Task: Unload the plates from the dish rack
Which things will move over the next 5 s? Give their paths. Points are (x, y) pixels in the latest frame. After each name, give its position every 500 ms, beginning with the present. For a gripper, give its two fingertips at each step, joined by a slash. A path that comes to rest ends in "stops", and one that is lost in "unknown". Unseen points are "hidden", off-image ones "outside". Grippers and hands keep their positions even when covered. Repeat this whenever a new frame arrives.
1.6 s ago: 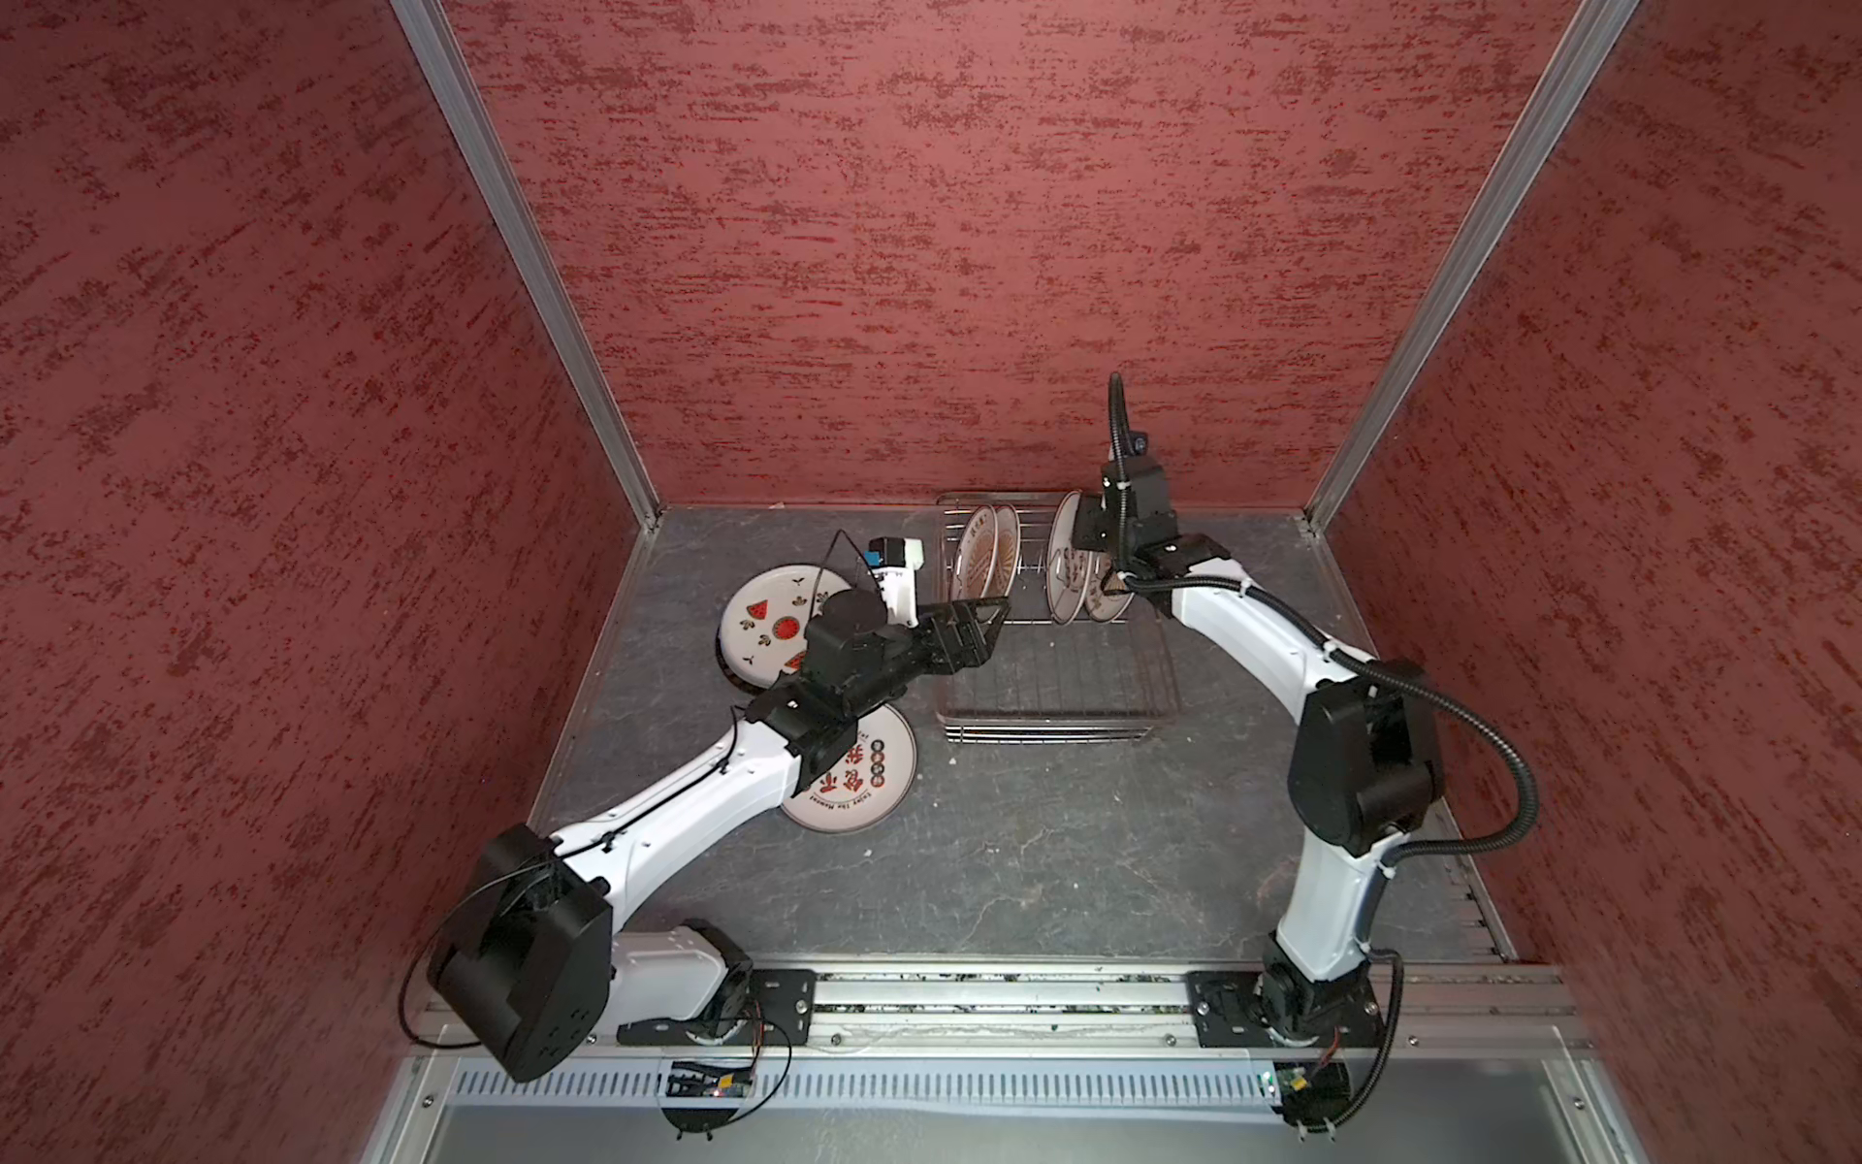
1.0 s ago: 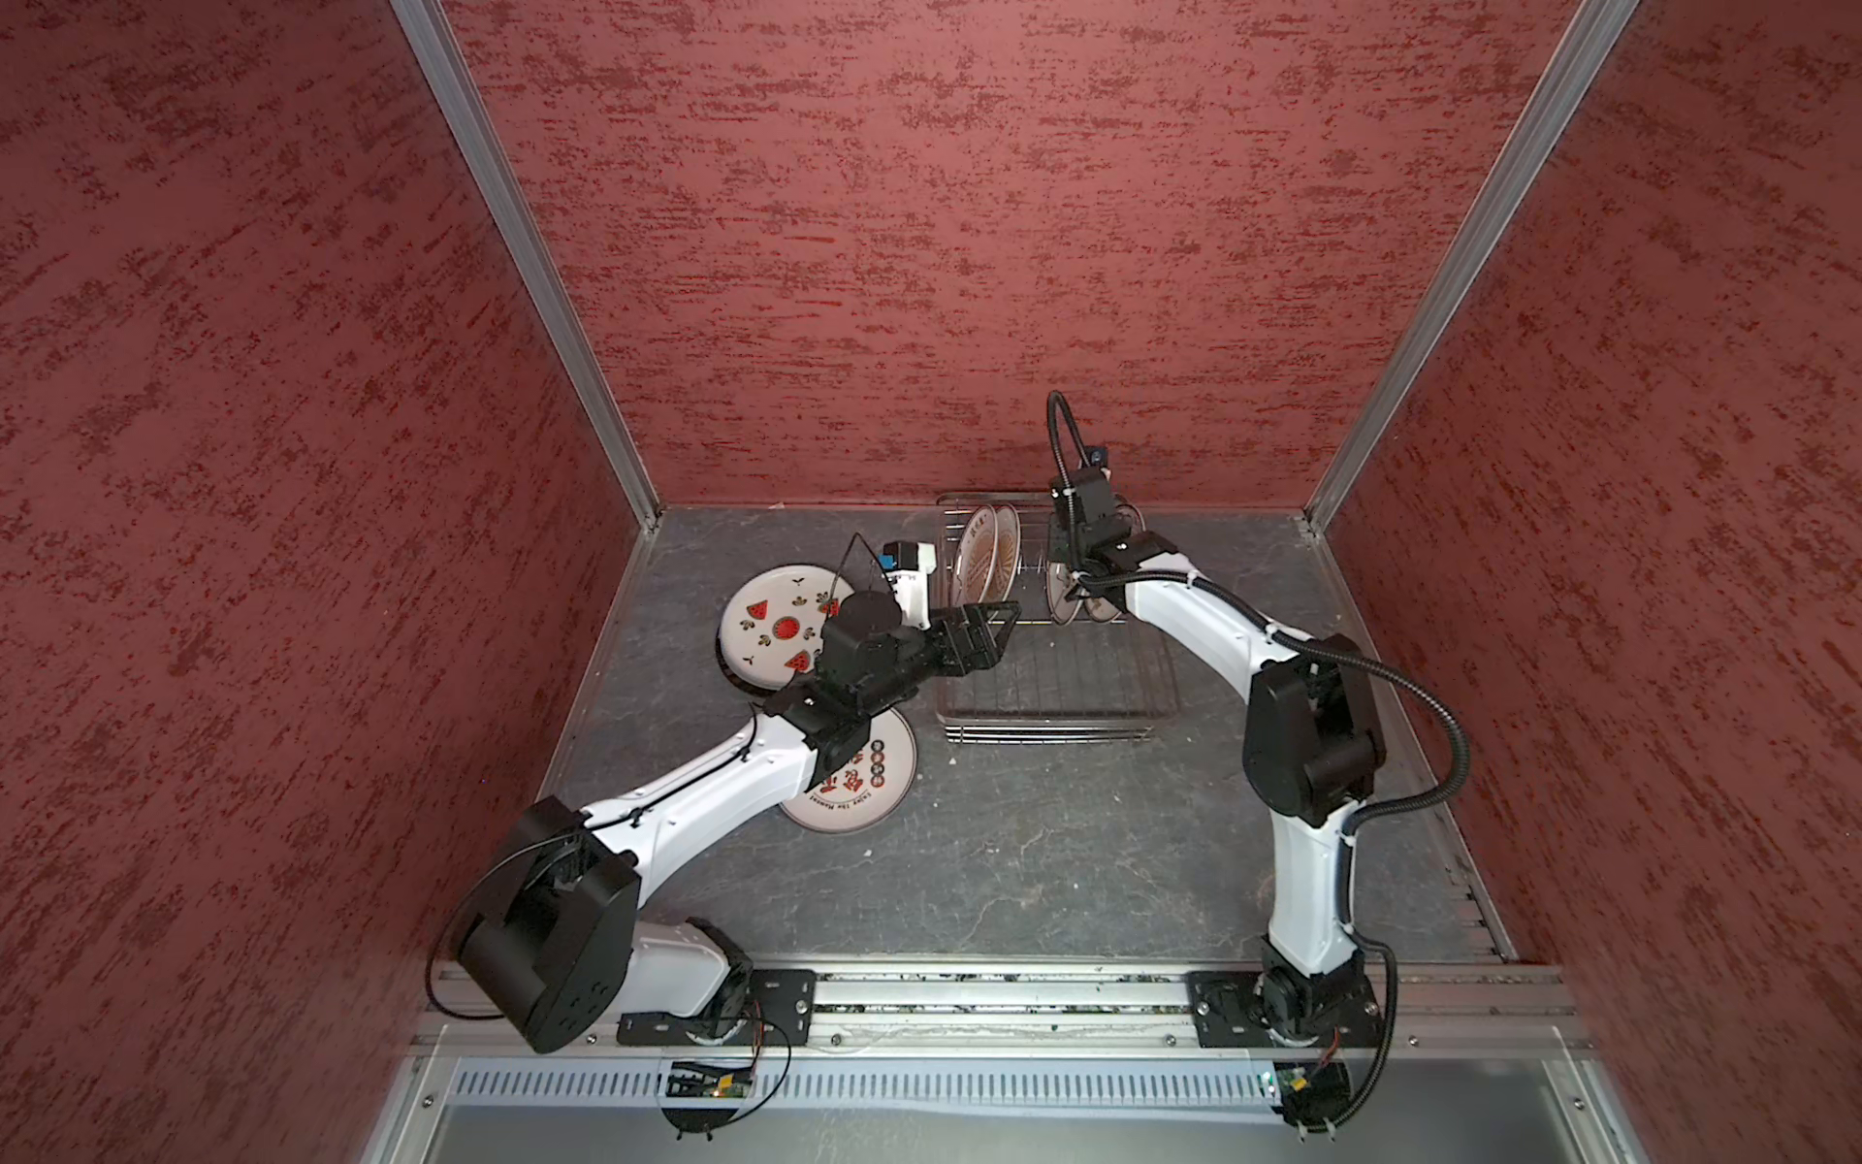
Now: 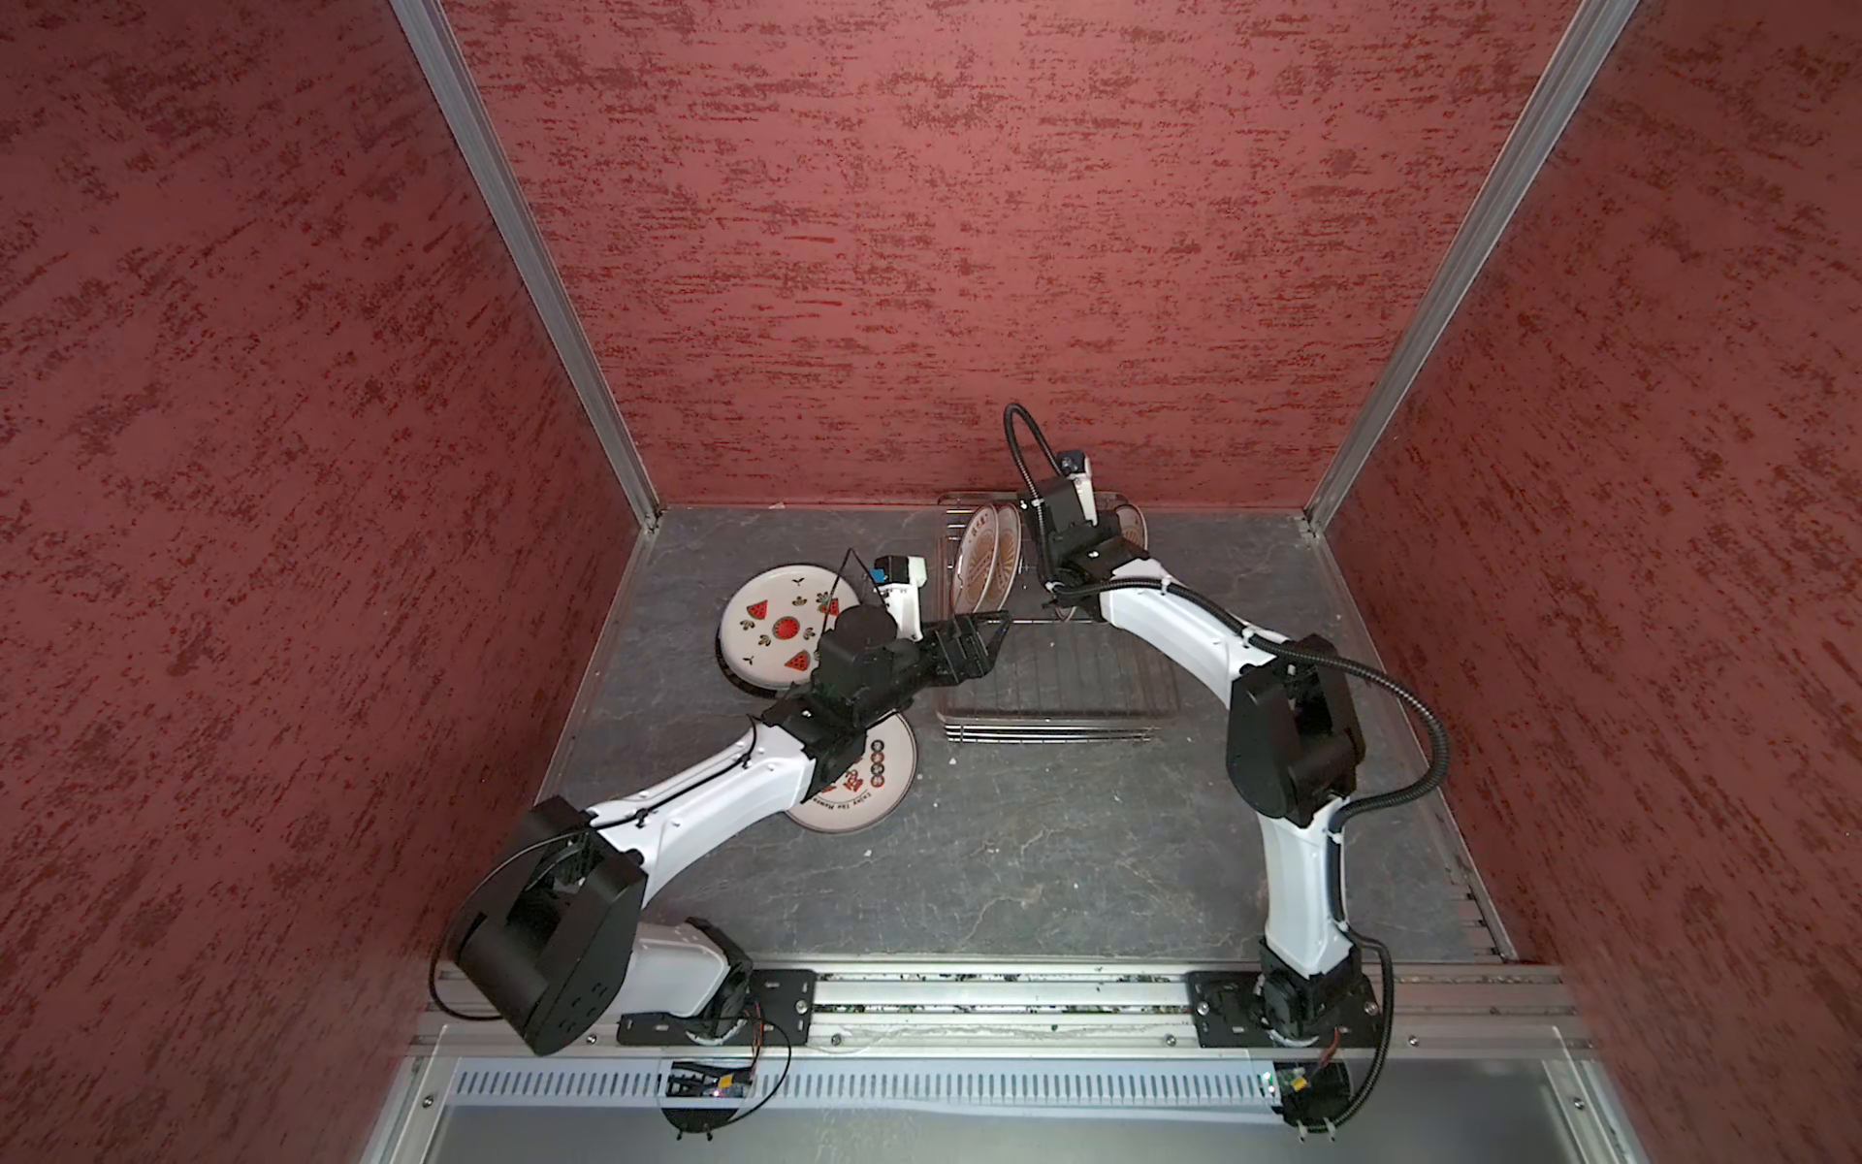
white plate with red characters: (1065, 553) (1071, 562) (1077, 572) (1080, 586) (1070, 619) (1059, 652) (1052, 654) (1046, 652) (989, 652) (920, 652) (862, 659)
robot's left gripper: (957, 625)/(1008, 618) (951, 623)/(1002, 617) (943, 628)/(984, 629) (947, 658)/(984, 666) (972, 676)/(989, 678) (991, 673)/(999, 672) (997, 673)/(999, 673) (994, 673)/(997, 672) (957, 663)/(959, 662) (883, 665)/(885, 664) (822, 705)/(823, 703)
robot's right gripper: (1096, 520)/(1100, 519) (1131, 480)/(1135, 479) (1171, 494)/(1176, 494) (1129, 577)/(1131, 576) (1117, 616)/(1119, 615) (1113, 630)/(1115, 630) (1104, 633)/(1105, 632) (1102, 632)/(1105, 632) (1086, 631)/(1109, 625) (1017, 636)/(1048, 617) (943, 654)/(987, 621)

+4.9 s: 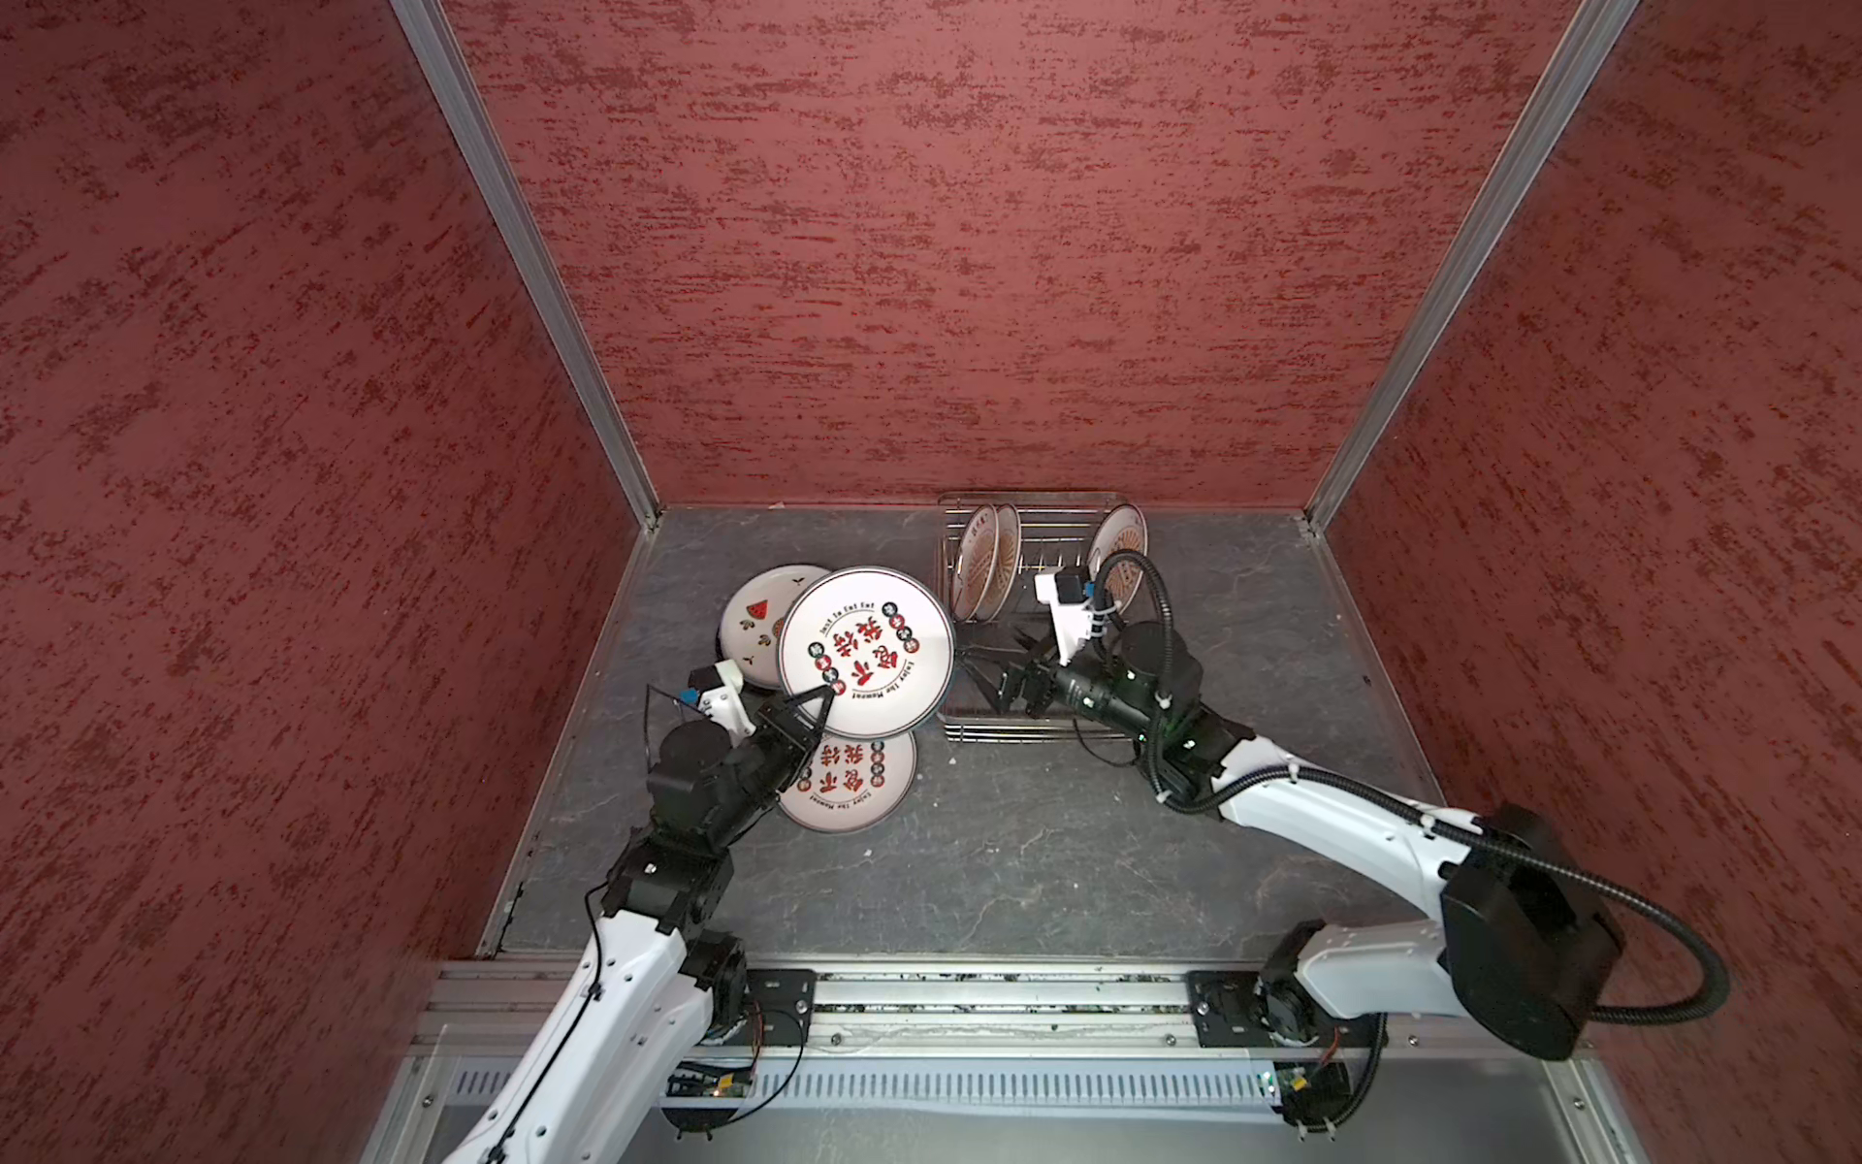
white plate with red characters: (864, 652) (852, 687) (840, 722) (835, 745) stops
robot's left gripper: (831, 694)/(832, 691) (813, 739)/(814, 736) (808, 769)/(810, 765) (806, 789)/(807, 784) (805, 796)/(807, 790) (799, 807)/(809, 776) (794, 809)/(809, 774) (783, 805)/(802, 773) (781, 808)/(798, 779) (780, 811)/(798, 781) (766, 817)/(796, 766)
robot's right gripper: (955, 653)/(997, 621) (887, 661)/(938, 623) (863, 689)/(914, 647) (859, 692)/(910, 648) (863, 703)/(912, 657) (864, 706)/(913, 659) (870, 704)/(920, 658) (874, 696)/(926, 650) (878, 695)/(931, 650) (884, 696)/(938, 652) (894, 688)/(950, 648)

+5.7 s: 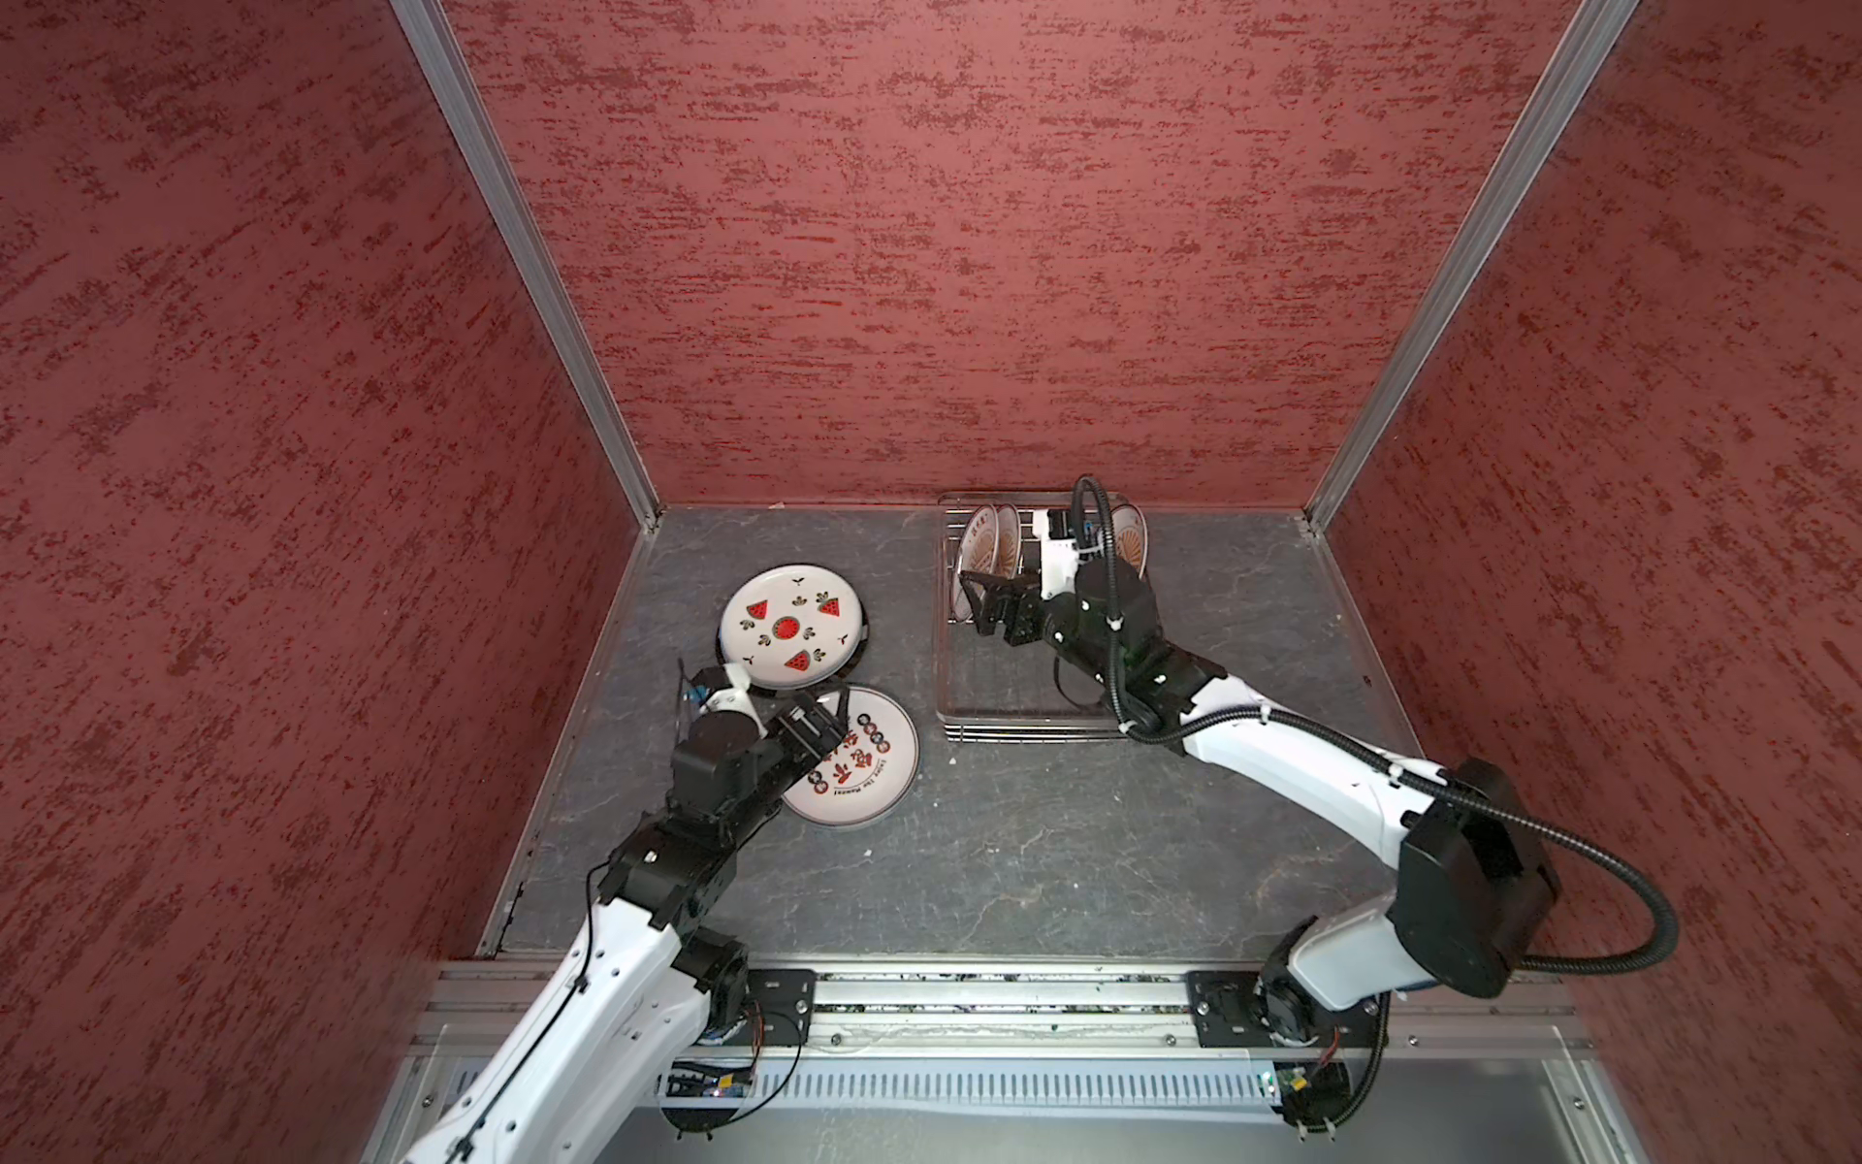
robot's left gripper: (801, 728)/(846, 688) (908, 626)/(952, 608) (911, 611)/(951, 592) (910, 619)/(949, 600) (917, 635)/(963, 617) (903, 633)/(947, 612) (880, 644)/(921, 619) (890, 648)/(928, 623) (931, 673)/(965, 649) (947, 676)/(976, 650) (883, 661)/(923, 635)
robot's right gripper: (964, 576)/(1023, 566) (960, 528)/(1013, 522) (971, 518)/(1006, 519) (981, 511)/(1001, 513) (997, 524)/(1010, 525) (998, 526)/(1005, 527) (997, 525)/(1001, 525) (1001, 521)/(1005, 520) (1009, 499)/(1013, 499) (1032, 494)/(1037, 495) (1040, 520)/(1044, 520)

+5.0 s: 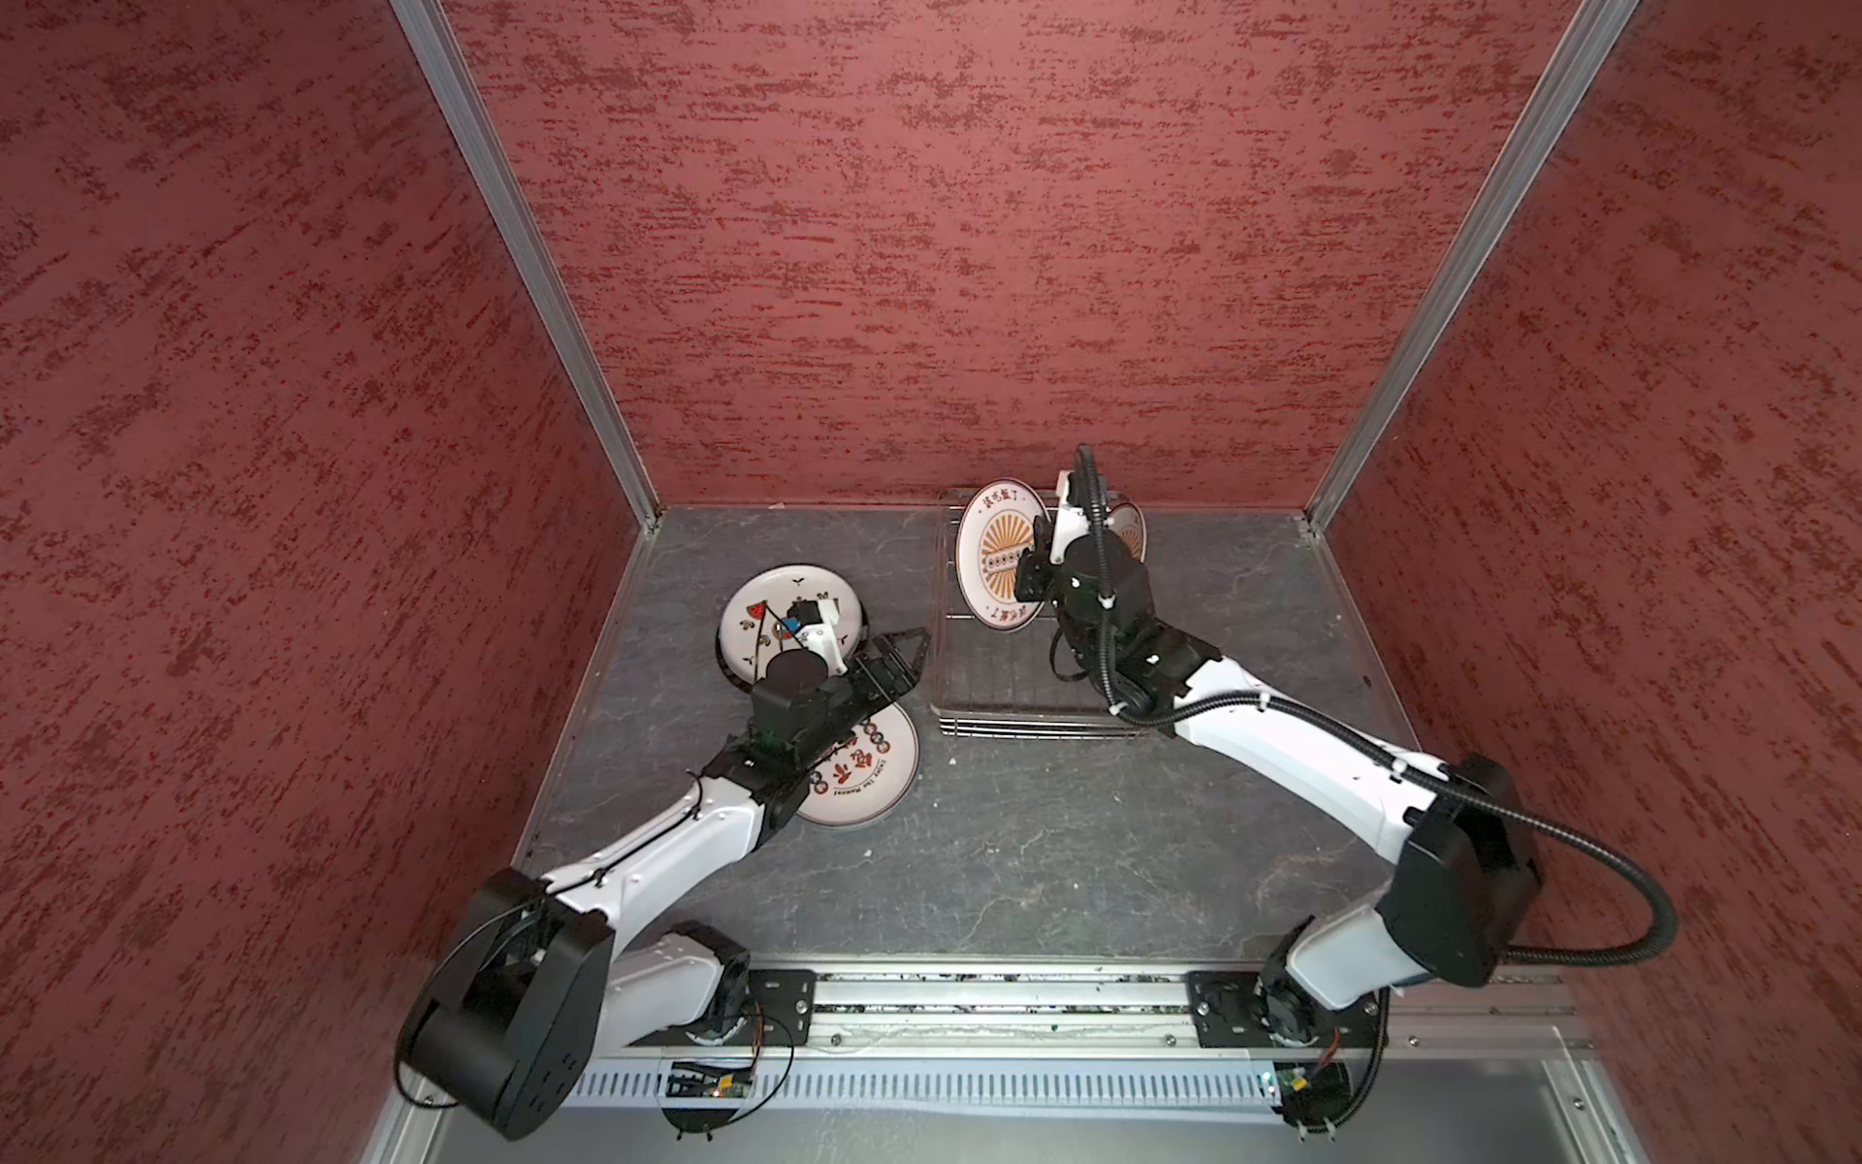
white plate with orange sunburst: (1004, 553) (1037, 575) (1056, 622) (1054, 644) (1052, 657) (1049, 662) (1043, 664) (1005, 649) (929, 636) (871, 671) (842, 706)
robot's left gripper: (887, 661)/(927, 634) (885, 665)/(921, 658) (961, 680)/(991, 693) (978, 683)/(994, 686) (992, 677)/(1002, 678) (998, 678)/(1000, 678) (997, 678)/(999, 678) (962, 668)/(963, 667) (888, 661)/(889, 659) (823, 695)/(825, 692) (807, 736)/(809, 732)
robot's right gripper: (1039, 520)/(1044, 520) (1088, 548)/(1091, 548) (1103, 598)/(1105, 598) (1104, 613)/(1105, 613) (1100, 621)/(1101, 621) (1092, 626)/(1093, 625) (1081, 637)/(1093, 627) (1087, 634)/(1105, 628) (1059, 618)/(1088, 612) (945, 652)/(990, 629) (903, 679)/(955, 644)

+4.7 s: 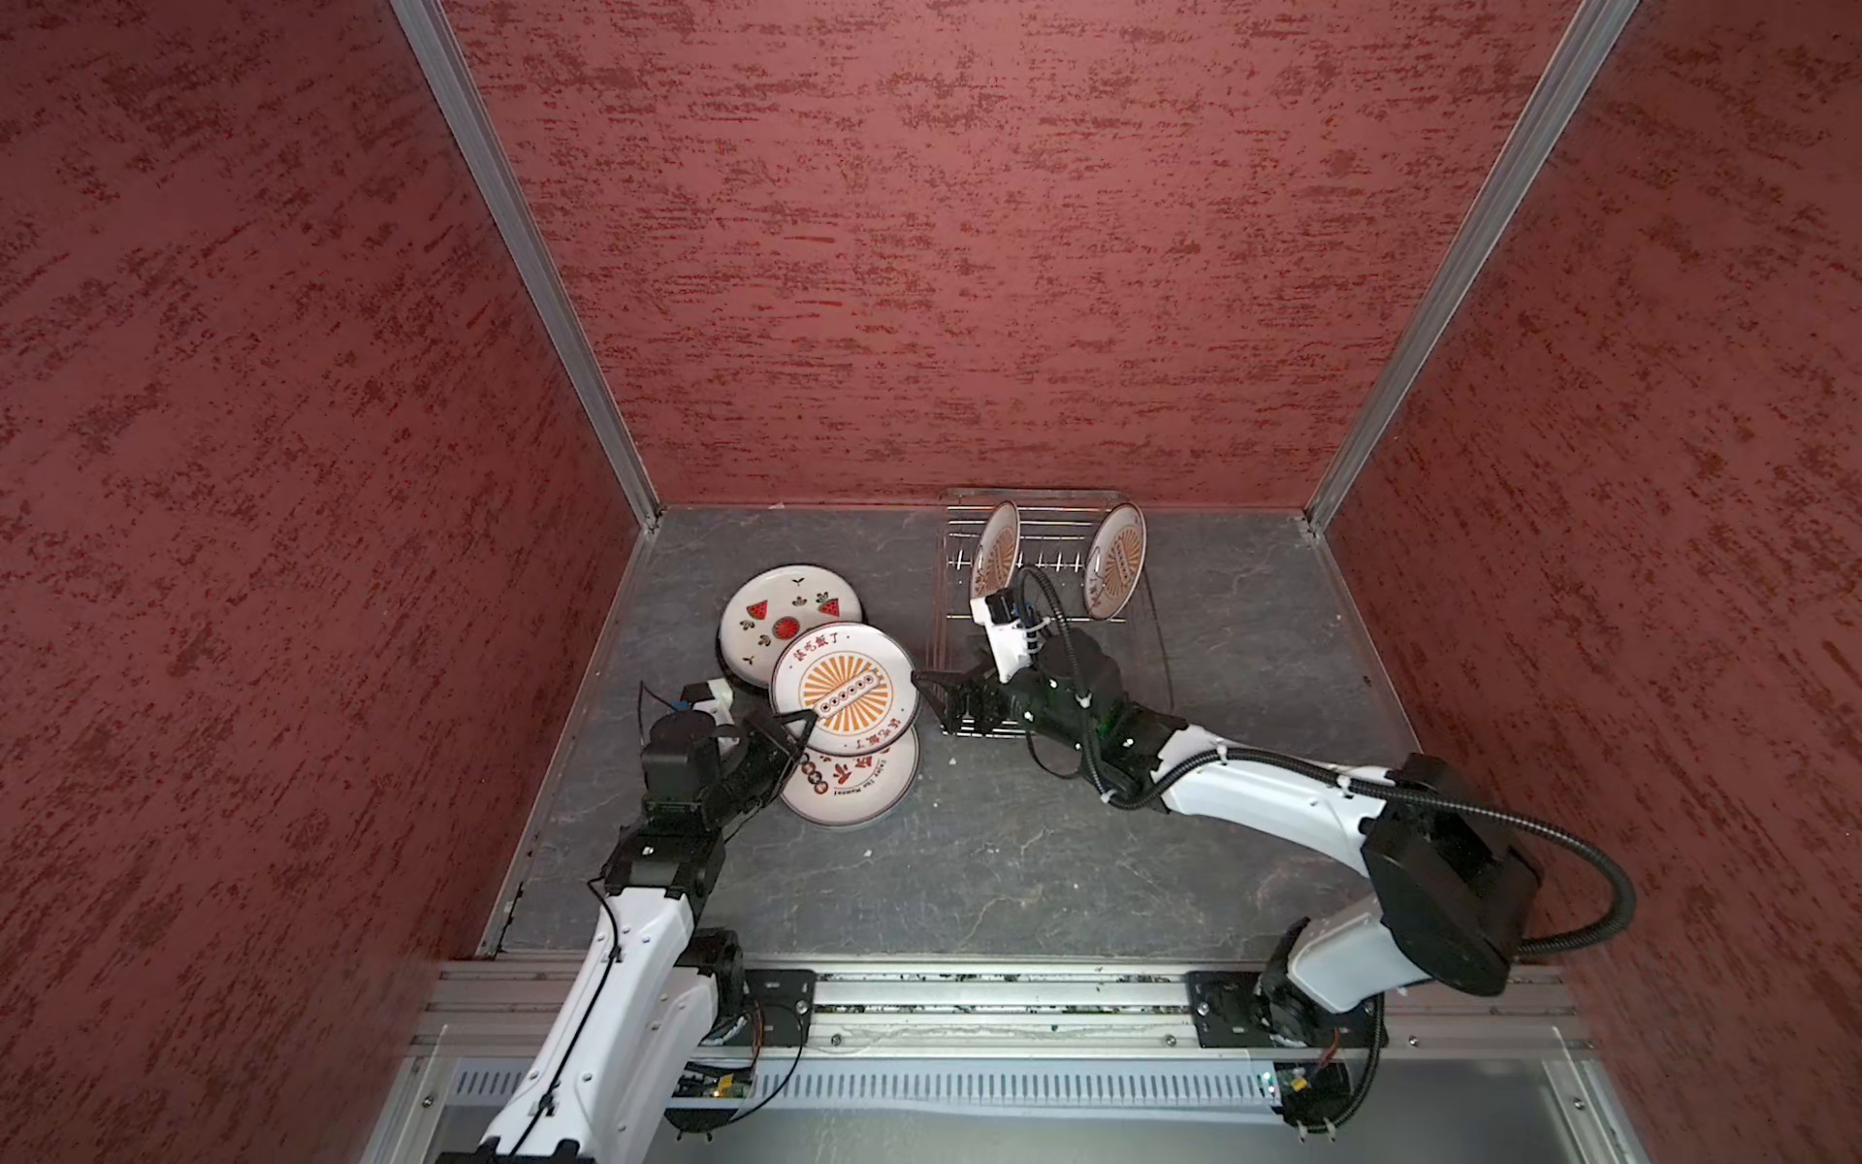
white plate with orange sunburst: (844, 687) (840, 722) (838, 753) stops
robot's left gripper: (813, 718)/(814, 714) (807, 765)/(808, 761) (813, 792)/(814, 788) (813, 798)/(818, 777) (802, 803)/(812, 769) (791, 804)/(807, 754) (782, 803)/(801, 753) (768, 798)/(795, 736) (821, 704)/(860, 668) (908, 643)/(951, 636) (933, 637)/(974, 632)
robot's right gripper: (915, 674)/(967, 642) (885, 683)/(937, 644) (864, 691)/(916, 651) (865, 693)/(917, 652) (869, 697)/(921, 657) (875, 694)/(929, 654) (886, 693)/(941, 654) (912, 674)/(972, 641) (999, 597)/(1062, 591) (1042, 508)/(1104, 519) (1010, 519)/(1053, 524)

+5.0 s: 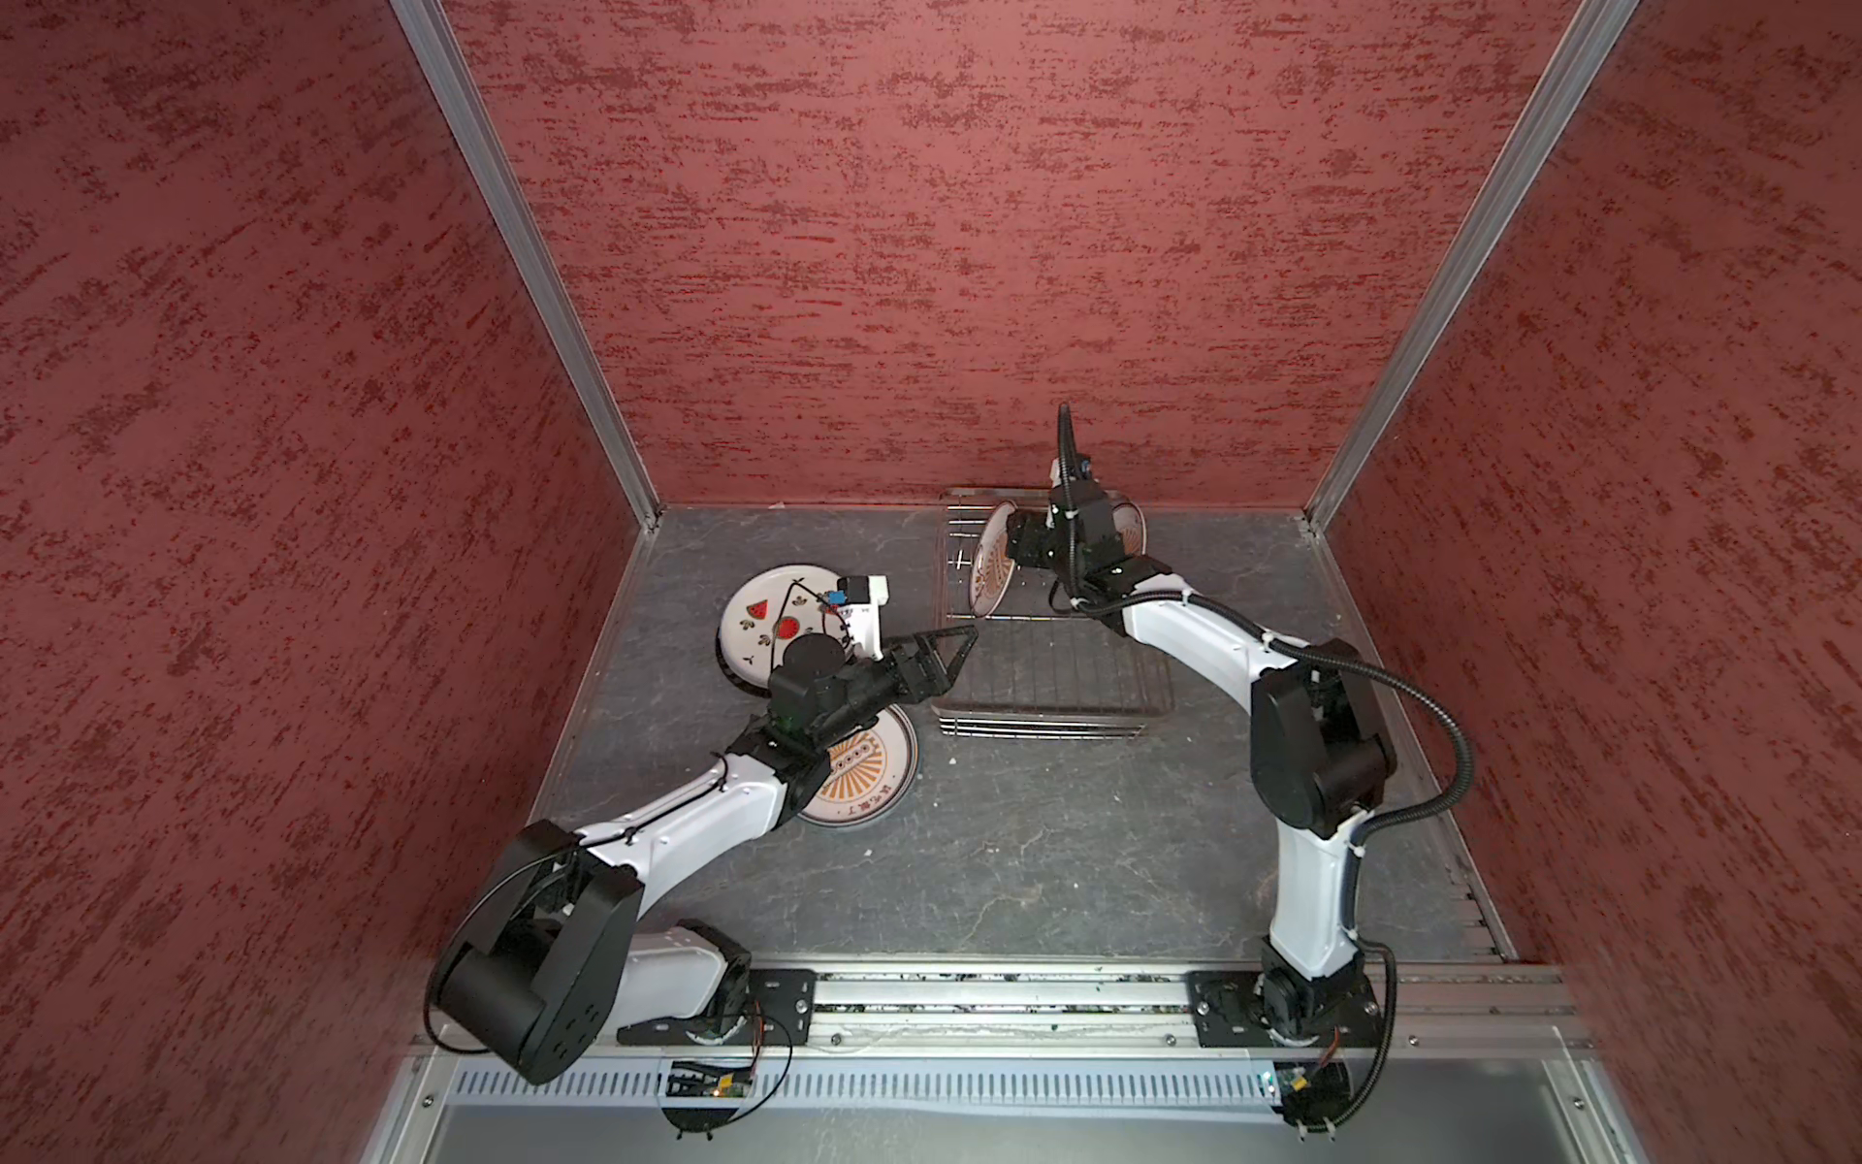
white plate with orange sunburst: (995, 559) (995, 559) (995, 559) (995, 561) (995, 567) (1004, 547) (1033, 554) (1046, 619) (1047, 646) (1044, 652) (1032, 651)
robot's left gripper: (933, 637)/(974, 632) (925, 639)/(965, 633) (925, 642)/(965, 635) (924, 643)/(963, 635) (921, 642)/(960, 633) (921, 642)/(959, 633) (921, 650)/(955, 645) (954, 668)/(989, 673) (989, 666)/(993, 666) stops
robot's right gripper: (1010, 519)/(1053, 524) (1014, 521)/(1027, 522) (1015, 524)/(1023, 525) (1018, 528)/(1024, 529) (1024, 534)/(1027, 534) (1033, 505)/(1037, 505) (1079, 518)/(1082, 518) (1109, 593)/(1112, 593) (1107, 618)/(1109, 618) (1099, 628)/(1104, 627) (1076, 637)/(1107, 631)

